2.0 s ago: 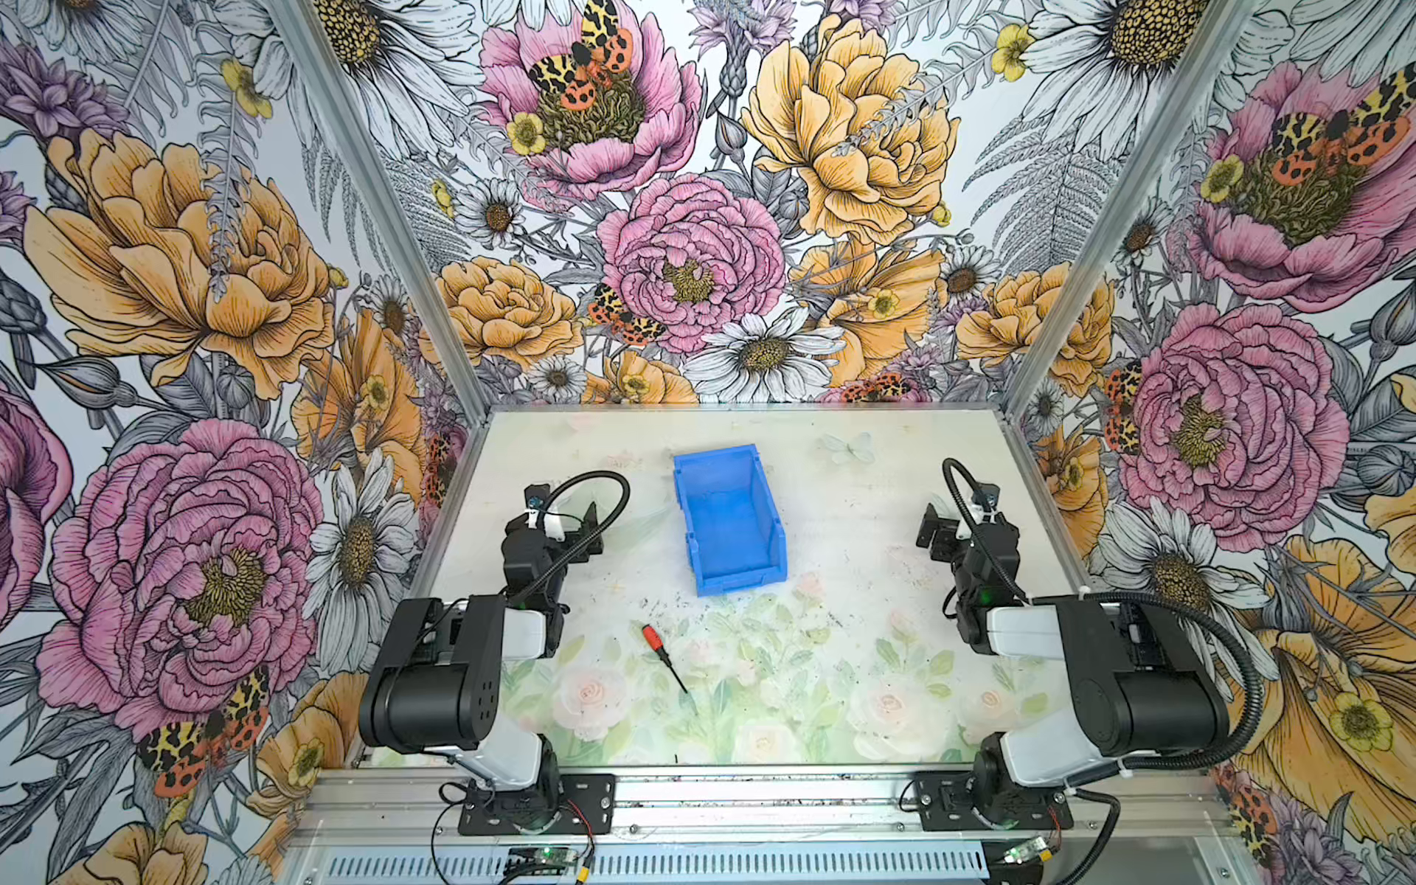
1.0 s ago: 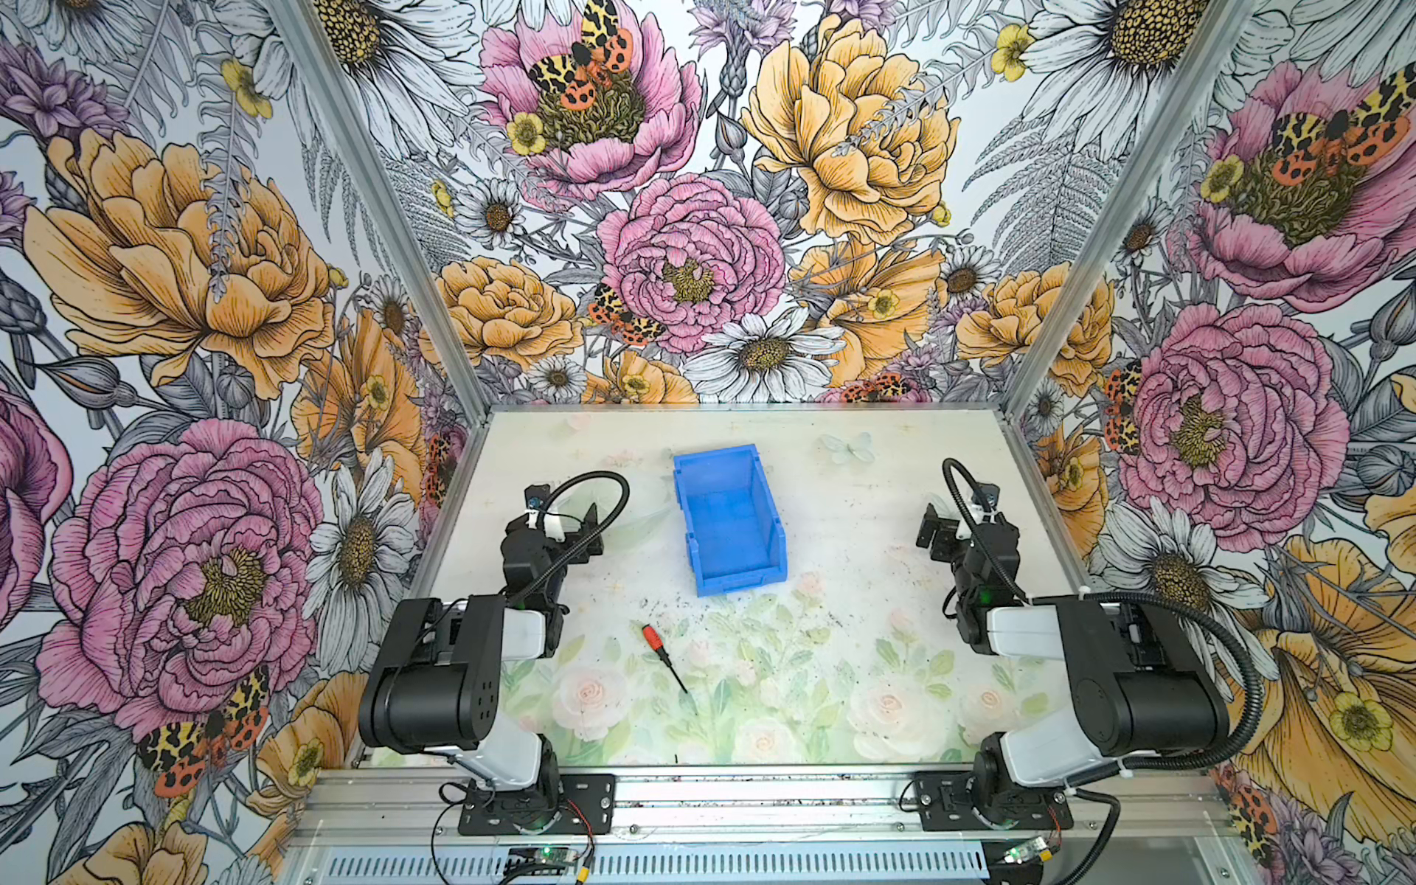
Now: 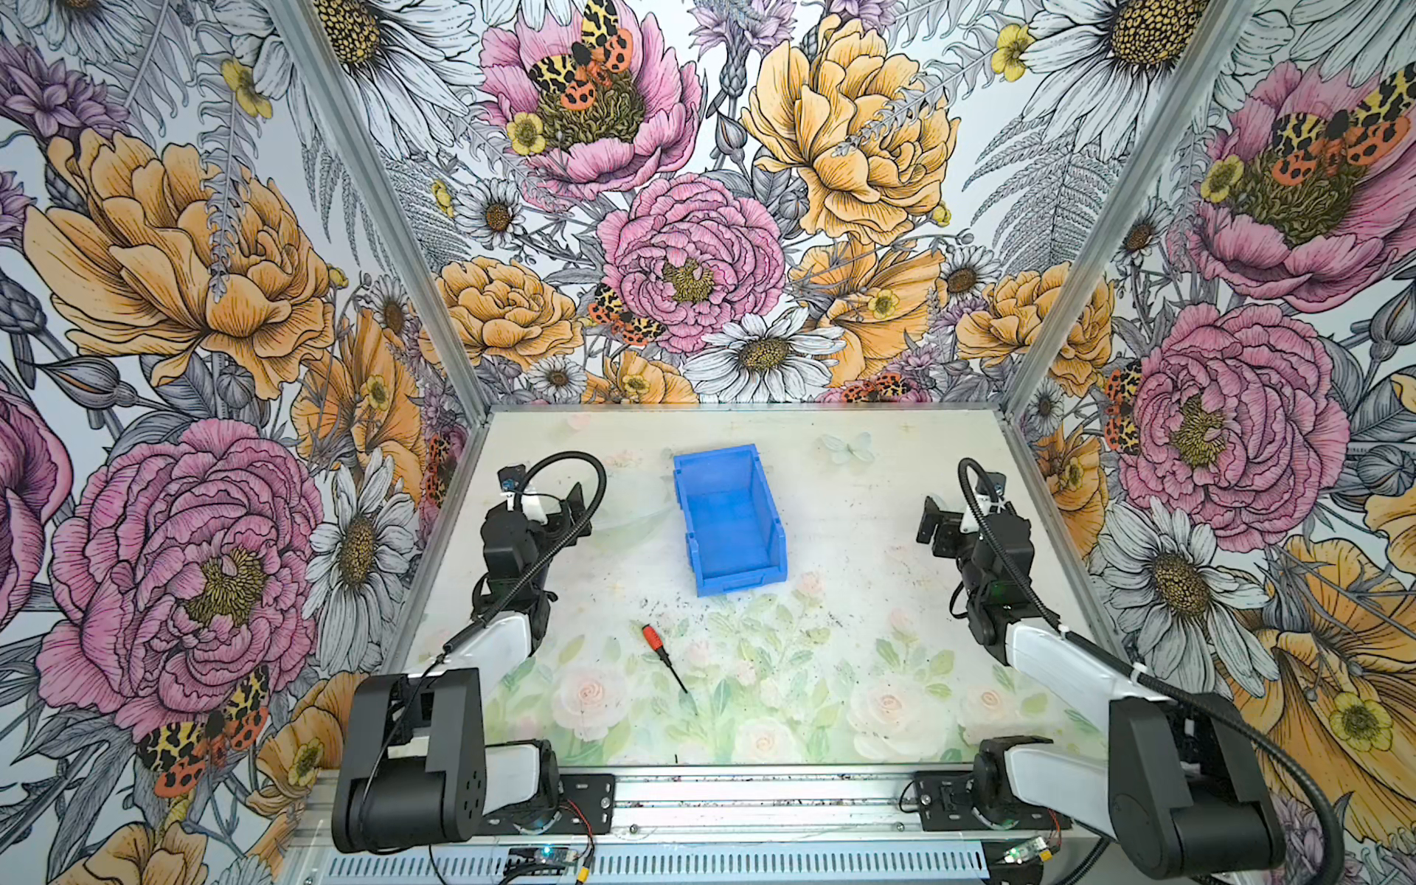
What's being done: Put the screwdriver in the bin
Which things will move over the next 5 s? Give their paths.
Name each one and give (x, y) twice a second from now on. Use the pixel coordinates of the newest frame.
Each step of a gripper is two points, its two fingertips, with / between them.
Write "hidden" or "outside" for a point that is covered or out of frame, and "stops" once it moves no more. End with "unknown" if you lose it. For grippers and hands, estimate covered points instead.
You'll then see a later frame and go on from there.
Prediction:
red-handled screwdriver: (662, 653) (662, 653) (662, 653) (662, 653) (662, 653) (665, 656) (679, 654) (711, 616) (732, 538) (734, 528) (740, 528)
robot's left gripper: (523, 495)/(579, 487) (560, 516)/(613, 495) (618, 591)/(672, 567) (635, 629)/(684, 603) (641, 639)/(677, 620) (650, 637)/(672, 626) (661, 640)/(672, 636) (714, 586)/(725, 584) (723, 513)/(733, 510) stops
robot's right gripper: (928, 500)/(988, 507) (902, 512)/(961, 521) (845, 549)/(899, 535) (826, 584)/(871, 551) (820, 594)/(862, 559) (820, 593)/(862, 557) (824, 589)/(867, 553) (828, 583)/(873, 549) (832, 578)/(880, 546) (841, 570)/(891, 541) (848, 567)/(901, 539)

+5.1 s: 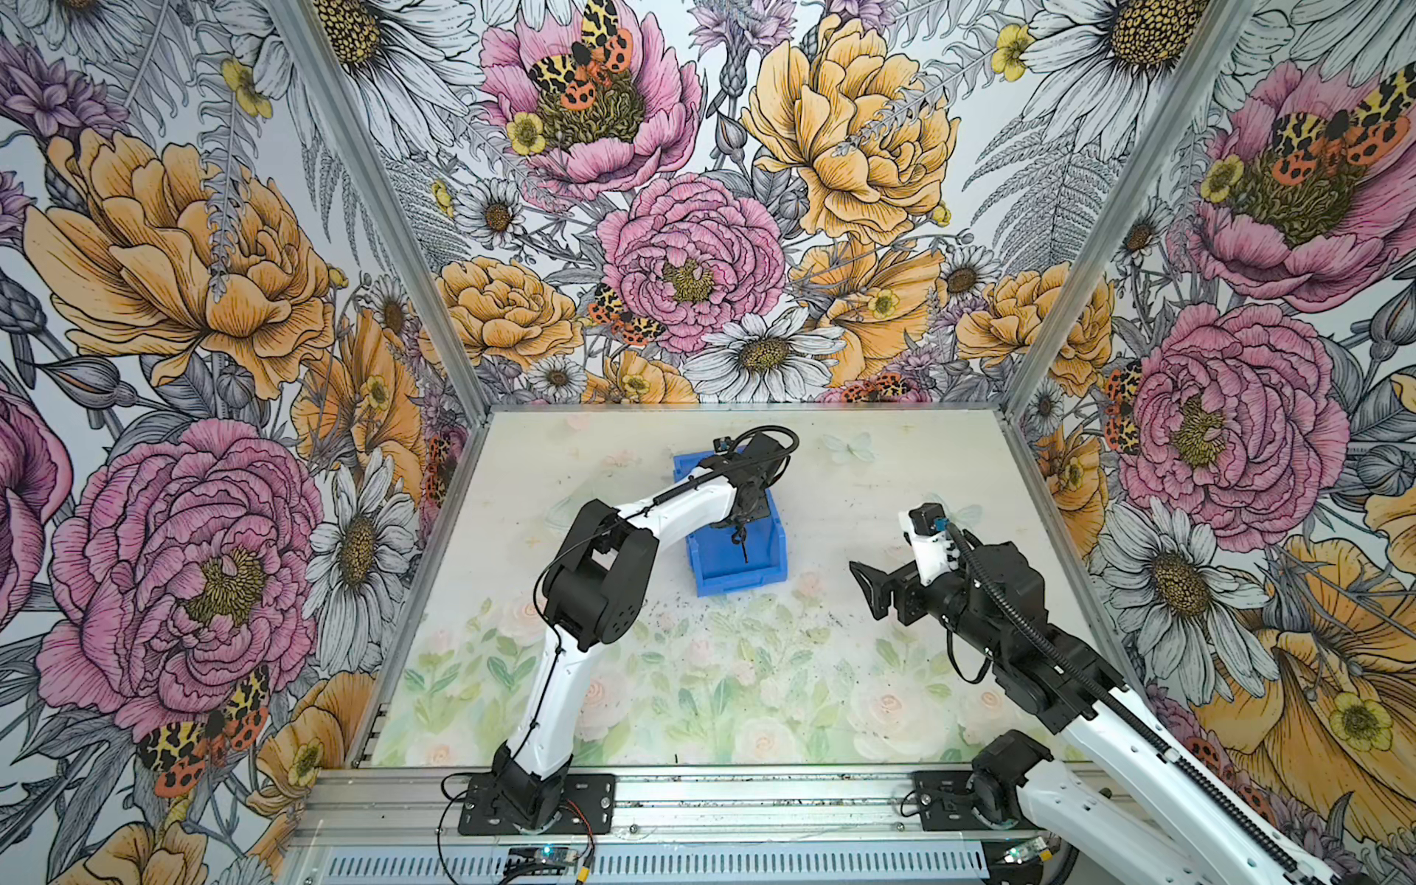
robot's left gripper: (731, 510)/(740, 508) (723, 518)/(744, 512) (727, 498)/(768, 487) (661, 527)/(723, 517) (538, 549)/(601, 526) (513, 554)/(577, 537) (509, 568)/(575, 556) (514, 581)/(577, 569) (505, 566)/(565, 551) (509, 541)/(569, 528) (516, 529)/(573, 516)
robot's right gripper: (851, 565)/(904, 537) (858, 561)/(913, 535) (870, 554)/(928, 530) (895, 541)/(959, 530) (904, 538)/(967, 538) (915, 550)/(979, 552) (919, 567)/(983, 568) (929, 573)/(993, 579) (920, 555)/(981, 559) (911, 523)/(969, 524) (920, 517)/(975, 521)

